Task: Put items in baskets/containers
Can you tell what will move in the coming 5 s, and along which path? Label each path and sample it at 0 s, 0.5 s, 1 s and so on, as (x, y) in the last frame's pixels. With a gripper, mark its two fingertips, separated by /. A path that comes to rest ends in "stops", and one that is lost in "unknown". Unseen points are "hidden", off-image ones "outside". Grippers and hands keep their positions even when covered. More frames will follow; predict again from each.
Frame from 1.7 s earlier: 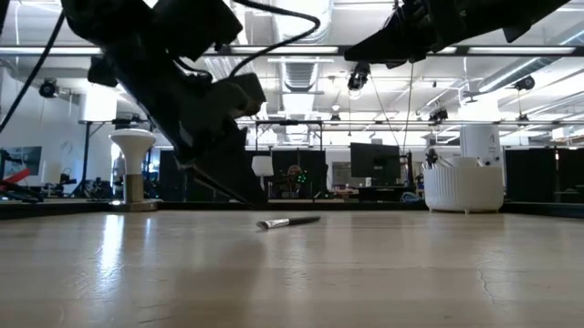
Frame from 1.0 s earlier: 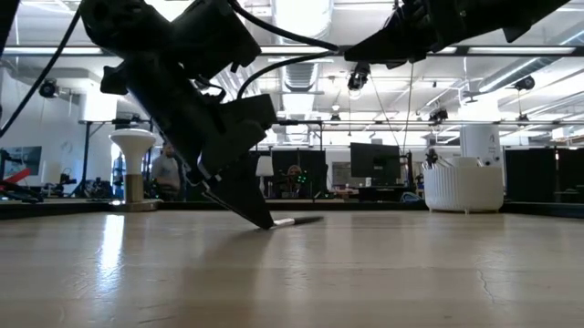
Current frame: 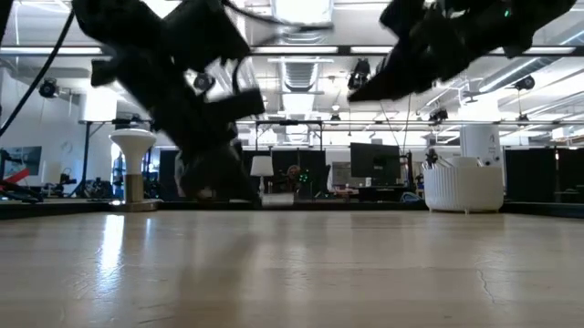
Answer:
black-handled makeup brush: (297, 198) (297, 192) (296, 185) (308, 165) (373, 91) (444, 84) (465, 101) (465, 97) (461, 52) (427, 12) (354, 10)
robot's left gripper: (251, 203)/(251, 203) (257, 172)/(257, 172) (257, 171)/(257, 172) (252, 170)/(252, 171) (268, 139)/(270, 139) (257, 134)/(258, 133) (256, 138)/(257, 137) (255, 144)/(255, 143) (271, 75)/(270, 72) (308, 37)/(308, 34) (306, 25)/(306, 21)
robot's right gripper: (350, 98)/(350, 99) (308, 152)/(307, 149) (293, 193)/(292, 187) (310, 180)/(310, 179) (358, 106)/(358, 106) (428, 87)/(428, 87) (442, 98)/(443, 98) (446, 107)/(446, 107) (435, 49)/(435, 49) (419, 13)/(419, 13) (327, 21)/(327, 21)

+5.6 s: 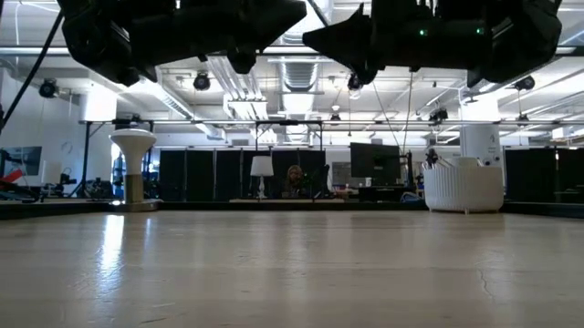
black-handled makeup brush: (323, 20) (320, 27) (324, 31) (324, 39) (318, 67) (312, 79) (310, 82) (336, 85) (385, 94) (416, 105) (464, 123)
robot's left gripper: (304, 14)/(304, 10) (318, 24)/(320, 17) (324, 9)/(325, 5) (320, 9)/(320, 8) (308, 23)/(308, 22) (305, 42)/(305, 42) (304, 46)/(305, 46) (295, 25)/(296, 21) (259, 57)/(259, 54) (255, 69)/(255, 66) (254, 73)/(255, 71)
robot's right gripper: (302, 41)/(302, 41) (297, 43)/(297, 43) (297, 42)/(297, 42) (296, 46)/(296, 47) (305, 75)/(308, 79) (295, 61)/(299, 66) (298, 66)/(299, 67) (308, 78)/(309, 78) (395, 82)/(395, 82) (404, 102)/(405, 102) (464, 117)/(465, 116)

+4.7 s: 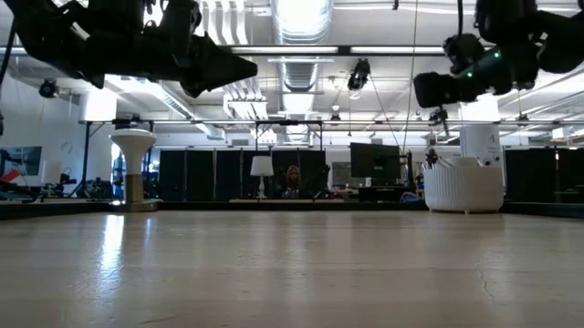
black-handled makeup brush: (440, 105) (480, 135) (485, 145) (484, 161) (483, 175) (484, 181) stops
robot's left gripper: (254, 72)/(255, 70) (254, 73)/(255, 71) (254, 74)/(255, 72) (254, 80)/(255, 78) (243, 93)/(243, 93) (199, 103)/(199, 103) (182, 103)/(182, 103) (178, 100)/(178, 100) (178, 99)/(178, 99) (178, 95)/(178, 95) (177, 101)/(177, 101)
robot's right gripper: (431, 100)/(432, 100) (475, 127)/(476, 127) (482, 139)/(483, 139) (477, 149)/(487, 148) (471, 156)/(480, 155) (448, 147)/(448, 147) (433, 116)/(433, 116) (454, 85)/(454, 85) (449, 83)/(449, 83) (449, 73)/(449, 73) (451, 67)/(451, 67)

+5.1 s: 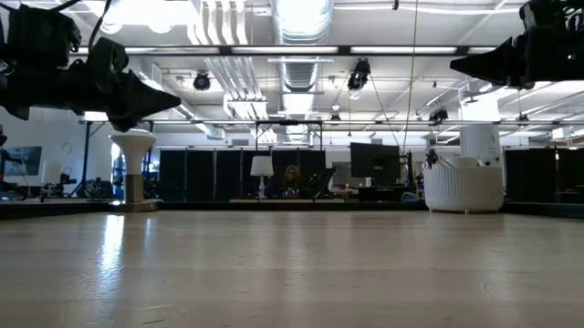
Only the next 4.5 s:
robot's left gripper: (177, 101)/(177, 101) (173, 101)/(173, 101) (173, 100)/(173, 100) (173, 98)/(173, 98) (163, 102)/(163, 102) (157, 110)/(157, 110) stops
robot's right gripper: (451, 68)/(451, 68) (451, 68)/(451, 68) (451, 66)/(451, 66) (451, 66)/(451, 66) (450, 82)/(450, 82) (447, 96)/(447, 96) stops

